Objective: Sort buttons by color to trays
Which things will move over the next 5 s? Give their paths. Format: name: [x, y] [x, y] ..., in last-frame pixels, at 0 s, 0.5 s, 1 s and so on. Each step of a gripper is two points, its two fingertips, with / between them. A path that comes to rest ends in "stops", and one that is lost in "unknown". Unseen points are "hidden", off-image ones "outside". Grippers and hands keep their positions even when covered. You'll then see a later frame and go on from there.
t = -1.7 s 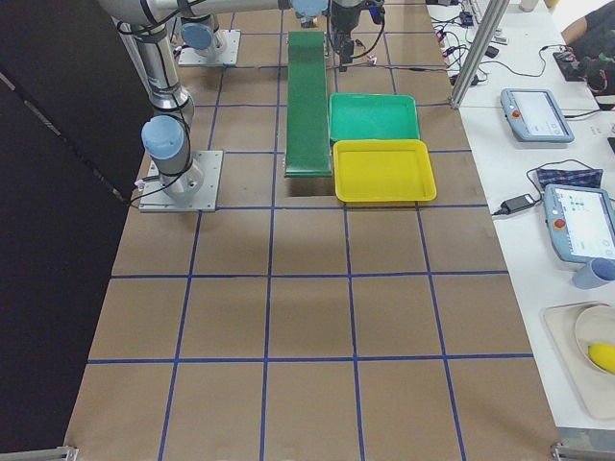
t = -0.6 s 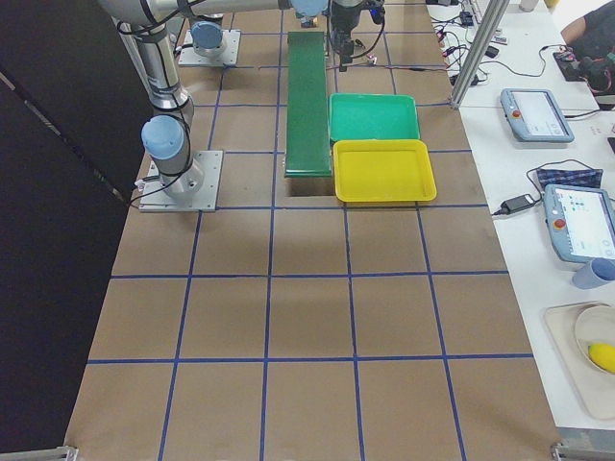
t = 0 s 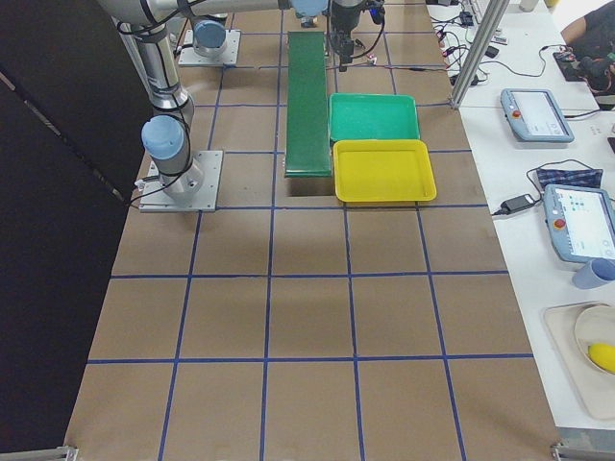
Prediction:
robot's left gripper: [350, 20]/[345, 29] [348, 27]/[341, 36] [348, 30]/[341, 37] [349, 25]/[344, 30] [340, 20]/[333, 23] [318, 34]/[308, 35] [317, 38]/[304, 39] [332, 16]/[313, 21] [349, 0]/[333, 7] [354, 3]/[341, 10] [353, 13]/[341, 20]

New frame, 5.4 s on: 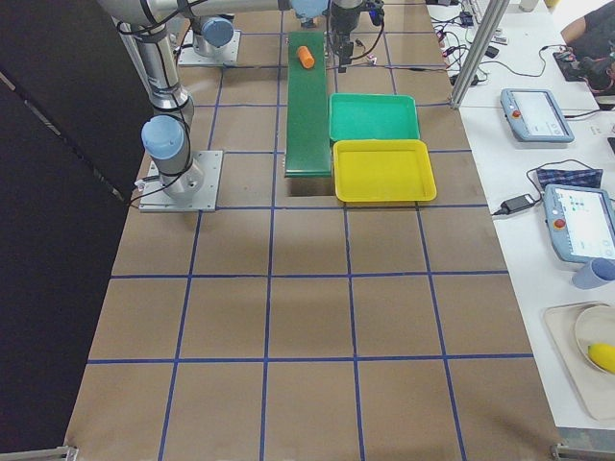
plain orange cylinder: [306, 57] [306, 59] [306, 61] [306, 63] [306, 65] [306, 68] [306, 71] [306, 74] [306, 77] [306, 79] [306, 82]
robot's left gripper: [349, 19]/[341, 24] [350, 15]/[343, 19] [332, 22]/[323, 25] [317, 38]/[306, 39] [324, 32]/[304, 36] [330, 5]/[316, 14] [318, 9]/[311, 17] [316, 17]/[311, 26] [313, 21]/[310, 29] [314, 18]/[312, 22] [319, 19]/[317, 24]
robot's right gripper: [336, 52]/[341, 72] [333, 58]/[338, 77] [331, 61]/[335, 80] [317, 68]/[320, 88] [297, 75]/[299, 95] [278, 81]/[279, 101] [258, 89]/[258, 109] [240, 98]/[240, 118] [244, 100]/[244, 120] stops

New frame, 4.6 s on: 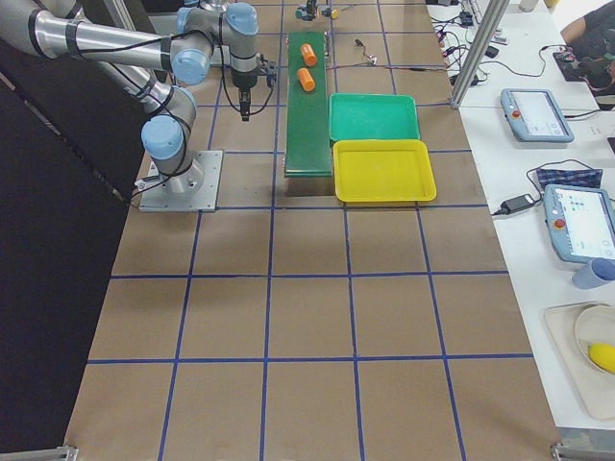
plain orange cylinder: [306, 80] [306, 83] [306, 86] [306, 88] [306, 91] [306, 94] [306, 97] [306, 100] [307, 103] [307, 106] [307, 109]
orange cylinder with white print: [308, 55] [308, 57] [308, 60] [308, 62] [308, 65] [308, 68] [308, 70] [308, 73] [308, 76] [308, 79] [308, 82]
yellow push button: [310, 15] [312, 28] [314, 41] [314, 47] [314, 50] [314, 52] [314, 55] [314, 57] [314, 60] [314, 62] [314, 65]
yellow push button: [330, 12] [330, 12] [330, 12] [330, 12] [330, 12] [330, 12] [330, 12] [330, 12] [330, 12] [325, 21] [320, 29]
robot's left gripper: [314, 17]/[312, 21] [320, 21]/[318, 26] [318, 42]/[317, 47] [315, 38]/[315, 47] [324, 13]/[323, 24] outside/[328, 9] outside/[332, 9] [334, 9]/[328, 17] [330, 12]/[325, 17] [330, 9]/[328, 13] [324, 20]/[323, 24]
robot's right gripper: [246, 100]/[245, 119] [246, 100]/[246, 119] [247, 99]/[247, 119] [247, 99]/[247, 118] [250, 98]/[251, 117] [252, 98]/[253, 117] [265, 94]/[267, 113] [273, 97]/[275, 116] [281, 101]/[284, 120] [282, 108]/[285, 127] [283, 109]/[285, 129]

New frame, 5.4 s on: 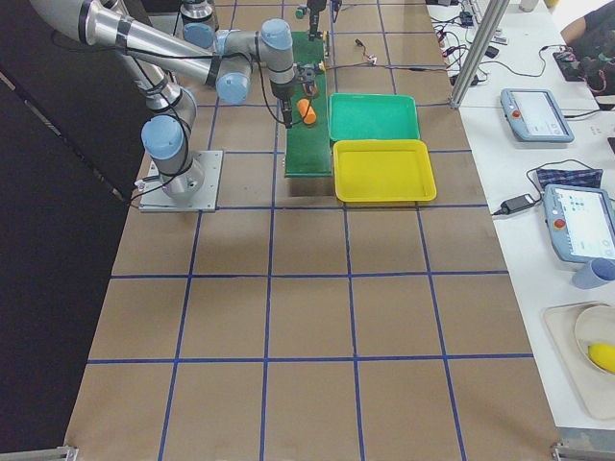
plain orange cylinder: [307, 111] [307, 114] [307, 116] [308, 120] [308, 123] [309, 126] [309, 129] [310, 133] [310, 136] [310, 140] [310, 143]
orange cylinder with white print: [308, 85] [308, 87] [308, 89] [308, 92] [308, 95] [308, 98] [308, 101] [309, 104] [309, 107] [309, 110] [309, 113]
yellow push button: [314, 67] [314, 69] [314, 71] [315, 74] [315, 77] [315, 79] [315, 82] [315, 85] [315, 88] [315, 92] [315, 95]
yellow push button: [316, 36] [315, 43] [314, 50] [314, 53] [314, 56] [314, 58] [314, 61] [314, 64] [314, 67] [314, 70] [314, 72]
robot's left gripper: [313, 35]/[313, 40] [311, 42]/[312, 49] [317, 18]/[320, 30] outside/[320, 9] outside/[314, 4] [315, 0]/[313, 8] [314, 3]/[312, 9] [313, 4]/[311, 10] [314, 7]/[313, 14] [319, 3]/[317, 9] [316, 8]/[317, 16]

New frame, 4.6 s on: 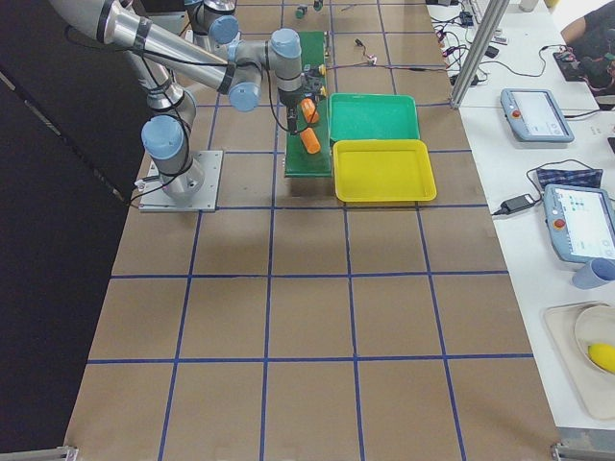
plain orange cylinder: [310, 140] [310, 144] [310, 147] [310, 151] [310, 155] [310, 159] [312, 169] [314, 185] [319, 197] [325, 207] [326, 208]
orange cylinder with white print: [309, 110] [309, 113] [309, 116] [309, 120] [309, 124] [309, 127] [310, 131] [310, 135] [310, 140] [310, 143] [310, 148]
yellow push button: [315, 92] [315, 95] [315, 98] [315, 101] [315, 105] [315, 108] [315, 111] [316, 115] [316, 118] [316, 122] [317, 126]
yellow push button: [314, 70] [314, 72] [314, 75] [314, 78] [315, 81] [315, 84] [315, 87] [315, 91] [315, 94] [315, 97] [315, 101]
green push button: [318, 4] [313, 18] [309, 32] [308, 45] [307, 50] [307, 53] [307, 56] [307, 59] [307, 62] [307, 66] [307, 69]
robot's left gripper: [319, 2]/[318, 9] [314, 12]/[316, 20] [307, 31]/[309, 41] [310, 33]/[311, 44] [316, 17]/[319, 27] [313, 4]/[312, 12] [308, 1]/[304, 7] [309, 2]/[302, 8] [309, 3]/[301, 9] [308, 7]/[301, 13] [307, 9]/[300, 15]

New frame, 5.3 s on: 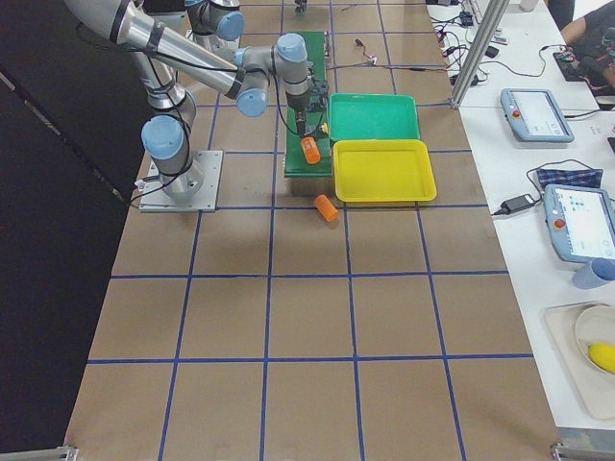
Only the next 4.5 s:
orange cylinder with white print: [310, 150] [310, 154] [310, 159] [310, 164] [310, 173] [306, 189] [300, 207] [294, 206] stops
yellow push button: [317, 129] [317, 132] [318, 136] [322, 139] [351, 134] [360, 144] [361, 160] stops
yellow push button: [315, 104] [316, 107] [316, 111] [316, 115] [316, 118] [316, 122] [316, 126] [317, 130] [317, 133] [317, 136]
green push button: [300, 6] [302, 17] [305, 27] [307, 37] [312, 43] hidden hidden hidden hidden hidden
robot's left gripper: [306, 8]/[301, 13] [310, 2]/[308, 7] [313, 19]/[314, 27] [306, 37]/[308, 46] [310, 37]/[312, 48] [321, 20]/[322, 31] outside/[325, 1] outside outside outside
robot's right gripper: [302, 118]/[302, 136] [304, 120]/[304, 139] [305, 128]/[307, 144] [308, 136]/[309, 144] [337, 131]/[338, 139] [350, 132]/[353, 143] [343, 125]/[348, 143] [321, 123]/[323, 141] [310, 125]/[311, 143] [309, 127]/[310, 144]

